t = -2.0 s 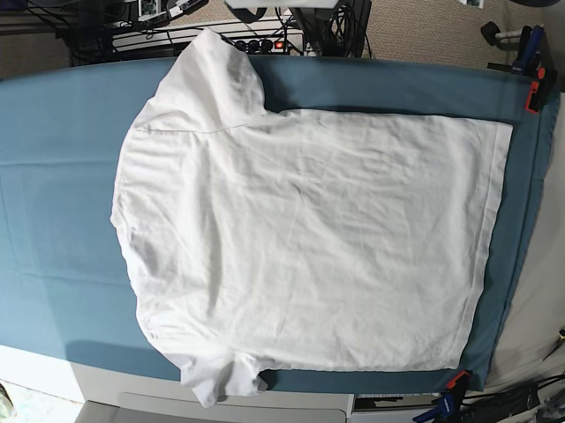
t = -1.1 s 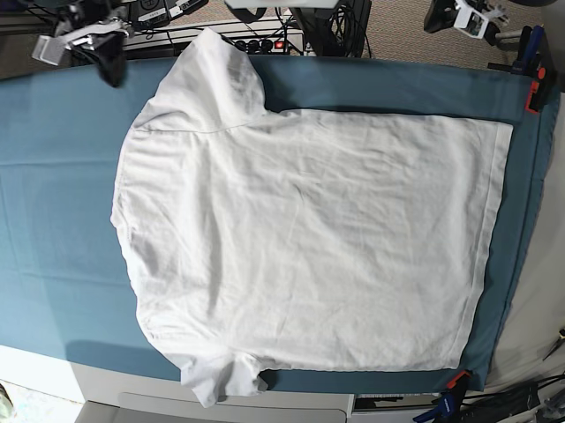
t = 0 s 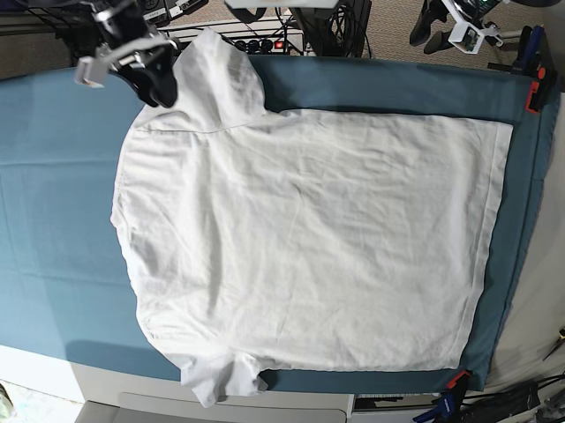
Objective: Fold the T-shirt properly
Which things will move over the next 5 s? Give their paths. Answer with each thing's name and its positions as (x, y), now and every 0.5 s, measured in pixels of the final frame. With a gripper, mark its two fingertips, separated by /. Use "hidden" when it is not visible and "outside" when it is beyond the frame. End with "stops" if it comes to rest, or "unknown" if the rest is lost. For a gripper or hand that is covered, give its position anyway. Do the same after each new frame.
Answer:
robot's left gripper: (427, 52)/(415, 44) (427, 51)/(415, 43) (431, 50)/(419, 41) (432, 50)/(421, 41) (432, 50)/(421, 41) (437, 69)/(425, 62) (457, 108)/(444, 104) (504, 127)/(492, 126) (513, 133)/(502, 133) (512, 145)/(502, 146) (512, 145)/(501, 145)
robot's right gripper: (179, 95)/(167, 96) (184, 114)/(172, 112) (154, 90)/(146, 84) (164, 84)/(159, 77) (200, 86)/(194, 80) (195, 81)/(195, 81) stops

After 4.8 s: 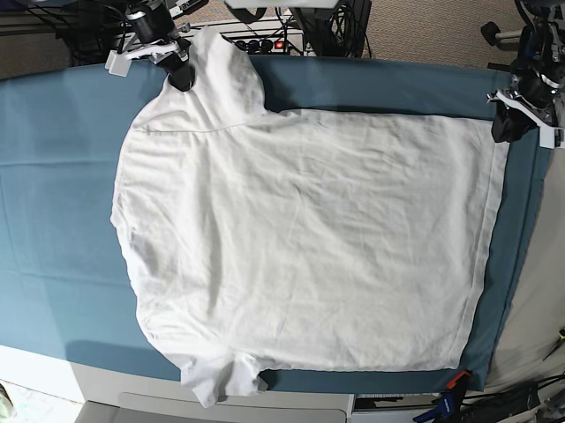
robot's left gripper: (510, 143)/(500, 143) (513, 145)/(503, 145) (513, 144)/(502, 144) (512, 144)/(502, 144) (512, 143)/(502, 142) (512, 143)/(501, 143) (507, 142)/(497, 142) (523, 161)/(514, 163) (534, 168)/(528, 171) (531, 152)/(525, 155) (528, 145)/(523, 148)

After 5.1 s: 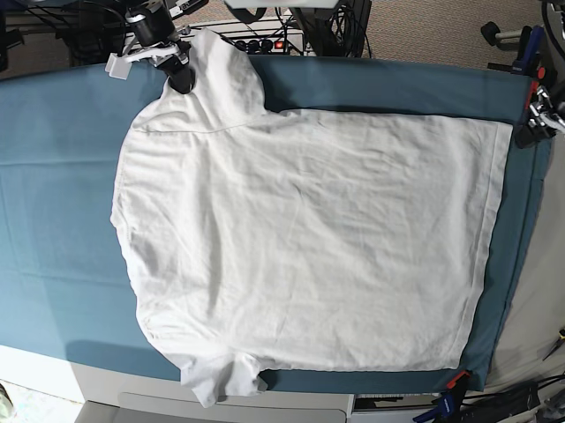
white T-shirt: (300, 229) (300, 229) (300, 229) (300, 229) (300, 229) (297, 222) (294, 208) (291, 194) (289, 181) (285, 176) (285, 177)
robot's left gripper: (523, 143)/(518, 146) (504, 141)/(496, 142) (507, 138)/(499, 138) (502, 138)/(501, 138) (505, 139)/(504, 139) (509, 140)/(508, 140) (508, 123)/(506, 123) (528, 109)/(526, 109) (510, 83)/(508, 82) (502, 70)/(500, 70) (499, 75)/(497, 75)
robot's right gripper: (196, 84)/(196, 83) (197, 83)/(196, 83) (197, 83)/(196, 83) (200, 83)/(199, 83) (203, 81)/(203, 80) (179, 68)/(179, 68) (179, 44)/(178, 44) (163, 33)/(162, 33) (150, 19)/(149, 19) (153, 8)/(152, 8) (153, 25)/(152, 25)

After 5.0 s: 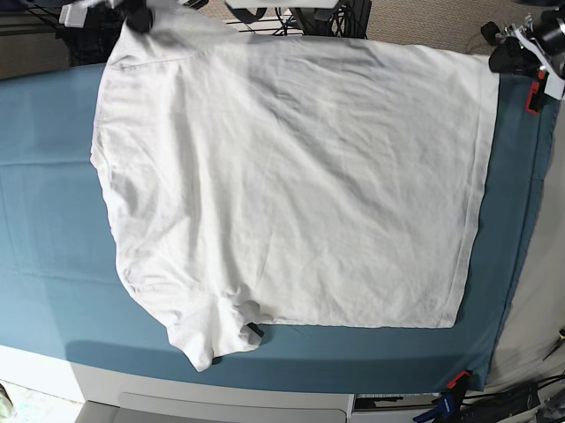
white T-shirt: (285, 177) (285, 200) (284, 214) (285, 219) stops
robot's left gripper: (499, 75)/(497, 75) (506, 115)/(504, 115) (472, 137)/(470, 137) (491, 159)/(489, 159) (496, 166)/(494, 165) (515, 179)/(495, 174) (507, 175)/(488, 168) (499, 136)/(481, 129) (490, 125)/(472, 118) stops
robot's right gripper: (153, 25)/(152, 25) (144, 100)/(143, 99) (154, 156)/(153, 156) (151, 170)/(150, 170) (150, 183)/(149, 183) (146, 188)/(131, 185) (71, 151)/(58, 144) (80, 101)/(70, 93) (94, 105)/(87, 96) (96, 116)/(89, 108) (118, 129)/(108, 120)

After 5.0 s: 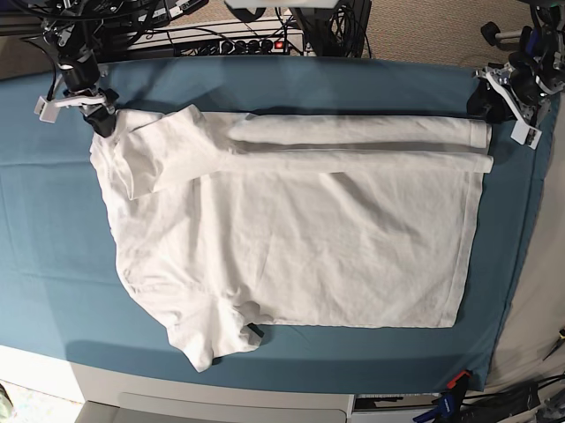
white T-shirt: (284, 221) (284, 221) (284, 221) (284, 221) (284, 221) (285, 220) (283, 214) (275, 201) (271, 191) (273, 183) (275, 178)
robot's left gripper: (490, 123)/(472, 117) (490, 123)/(472, 117) (491, 124)/(473, 117) (496, 138)/(479, 136) (494, 134)/(481, 135) (487, 131)/(486, 131) (476, 113)/(475, 112) (478, 106)/(477, 105) (478, 98)/(477, 97) (482, 90)/(481, 90) (495, 92)/(491, 91)
robot's right gripper: (118, 129)/(108, 120) (107, 124)/(98, 114) (115, 122)/(113, 119) (116, 122)/(114, 121) (116, 122)/(114, 121) (117, 121)/(115, 119) (113, 102)/(111, 101) (89, 88)/(86, 87) (86, 79)/(83, 78) (87, 74)/(84, 72) (87, 73)/(85, 72)

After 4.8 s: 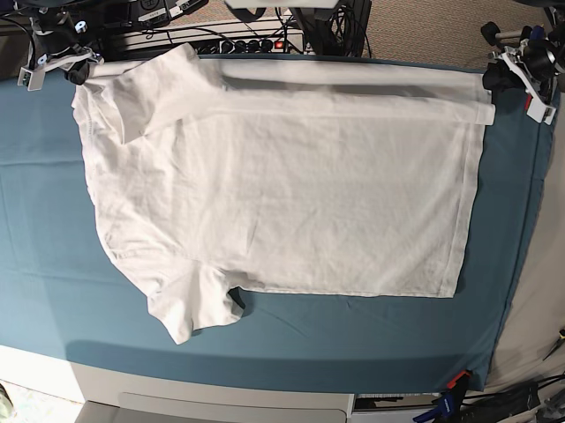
robot's left gripper: (493, 91)/(492, 90) (499, 94)/(487, 90) (521, 110)/(507, 104) (541, 208)/(527, 202) (503, 286)/(490, 284) (484, 289)/(475, 292) (468, 281)/(460, 285) (448, 285)/(440, 289) (443, 286)/(442, 286) (437, 291)/(436, 292) (437, 291)/(435, 291)
robot's right gripper: (87, 73)/(85, 72) (88, 79)/(76, 74) (56, 84)/(45, 78) (46, 208)/(31, 204) (136, 288)/(124, 283) (161, 306)/(149, 301) (161, 306)/(149, 301) (161, 306)/(149, 301) (138, 307)/(126, 301) (125, 265)/(113, 259) (147, 270)/(136, 264)

